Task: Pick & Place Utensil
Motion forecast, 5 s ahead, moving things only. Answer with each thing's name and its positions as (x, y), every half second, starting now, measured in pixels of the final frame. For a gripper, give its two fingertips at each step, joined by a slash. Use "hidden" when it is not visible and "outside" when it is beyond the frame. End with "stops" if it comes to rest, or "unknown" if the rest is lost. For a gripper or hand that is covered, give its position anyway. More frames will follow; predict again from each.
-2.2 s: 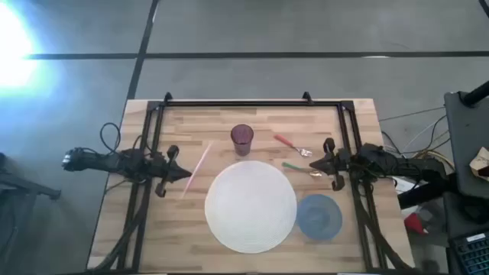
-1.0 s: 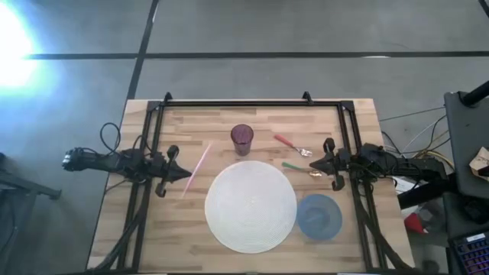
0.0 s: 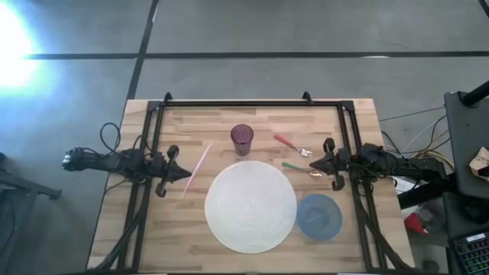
robot's right gripper: (309, 165)/(309, 165) (309, 165)/(309, 165) (309, 165)/(309, 165) (314, 160)/(314, 160) (317, 154)/(316, 148) (321, 152)/(320, 143) (317, 171)/(316, 162) (313, 196)/(310, 186) (308, 203)/(305, 193) stops

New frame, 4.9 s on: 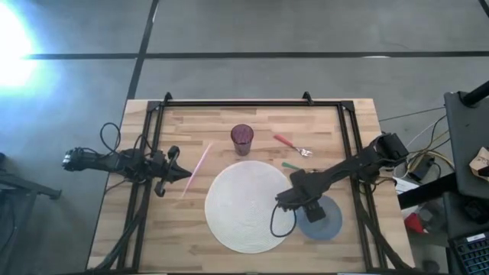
blue bowl: (319, 217) (319, 218) (316, 218) (299, 212) (276, 207) (260, 197) (254, 199) (253, 205) stops
robot's right gripper: (307, 203)/(304, 195) (310, 199)/(309, 197) (310, 197)/(310, 197) (300, 189)/(300, 189) (283, 189)/(283, 189) (273, 180)/(273, 180) (271, 187)/(271, 187) (265, 186)/(265, 186) (257, 189)/(257, 189) stops

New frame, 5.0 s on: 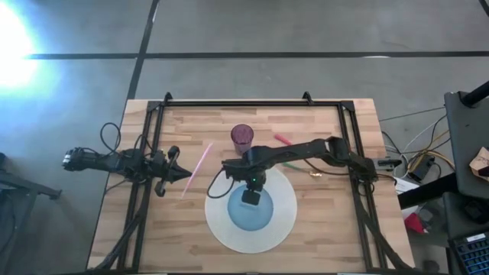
robot's left gripper: (192, 176)/(192, 176) (192, 176)/(192, 176) (192, 176)/(192, 176) (192, 176)/(192, 176) (191, 176)/(191, 176) (192, 176)/(192, 176) (192, 176)/(192, 176) (192, 173)/(192, 176) (192, 158)/(191, 167) (191, 149)/(193, 157) (190, 148)/(194, 155)
robot's right gripper: (257, 189)/(257, 189) (258, 192)/(258, 192) (259, 192)/(259, 192) (256, 191)/(256, 191) (259, 190)/(259, 190) (260, 190)/(260, 190) (260, 191)/(261, 189) (257, 189)/(259, 183) (261, 169)/(261, 162) (276, 162)/(276, 156) (278, 158)/(278, 151)

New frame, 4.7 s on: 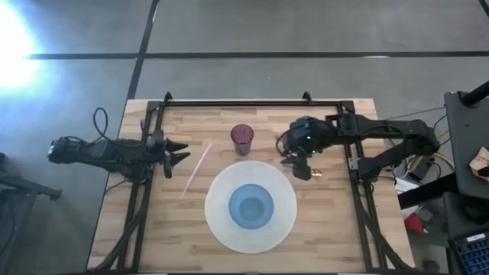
robot's left gripper: (190, 148)/(192, 155) (190, 148)/(194, 155) (184, 151)/(189, 157) (180, 162)/(186, 167) (186, 172)/(193, 176) (192, 173)/(198, 178) (190, 169)/(197, 173) (191, 169)/(198, 174) (192, 170)/(199, 175) (195, 172)/(202, 176) (194, 168)/(201, 172)

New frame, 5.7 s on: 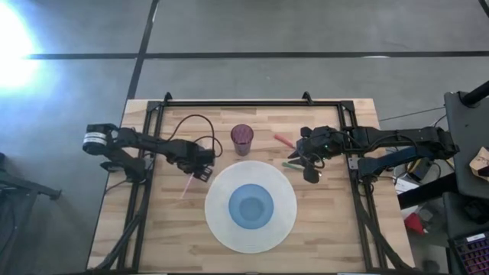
pink straw: (196, 170) (194, 169) (193, 169) (193, 168) (196, 158) (200, 146) (213, 133) (226, 130) (238, 131) stops
robot's left gripper: (191, 169)/(197, 172) (192, 170)/(195, 172) (189, 172)/(189, 172) (194, 168)/(194, 168) (196, 160)/(196, 160) (199, 147)/(199, 147) (214, 135)/(214, 135) (228, 132)/(228, 132) (239, 134)/(239, 134) stops
robot's right gripper: (288, 163)/(288, 159) (287, 162)/(287, 158) (286, 161)/(286, 158) (286, 161)/(286, 158) (286, 162)/(286, 158) (286, 162)/(286, 157) (274, 146)/(275, 137) (271, 136)/(273, 122) (254, 130)/(256, 116) (238, 131)/(240, 117) (239, 129)/(239, 122)

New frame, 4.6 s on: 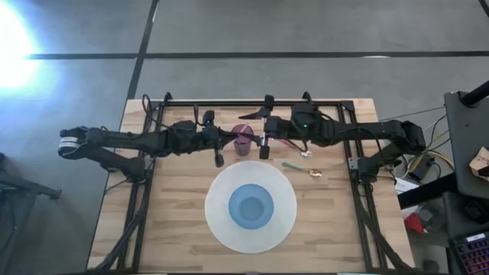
pink straw: (241, 131) (241, 131) (240, 131) (240, 129) (241, 128) (241, 128) (246, 123) (256, 117) (251, 123) (248, 127) (242, 127)
robot's left gripper: (239, 135)/(239, 135) (239, 134)/(239, 134) (238, 133)/(238, 133) (236, 131)/(237, 134) (235, 129)/(237, 138) (232, 127)/(235, 139) (219, 127)/(221, 138) (211, 130)/(214, 141) (214, 137)/(217, 148) stops
robot's right gripper: (237, 131)/(238, 118) (239, 128)/(239, 123) (240, 124)/(240, 124) (240, 122)/(240, 122) (240, 121)/(240, 121) (241, 123)/(241, 123) (248, 114)/(248, 114) (260, 104)/(260, 104) (252, 116)/(252, 116) (247, 121)/(247, 121) (238, 118)/(238, 118)

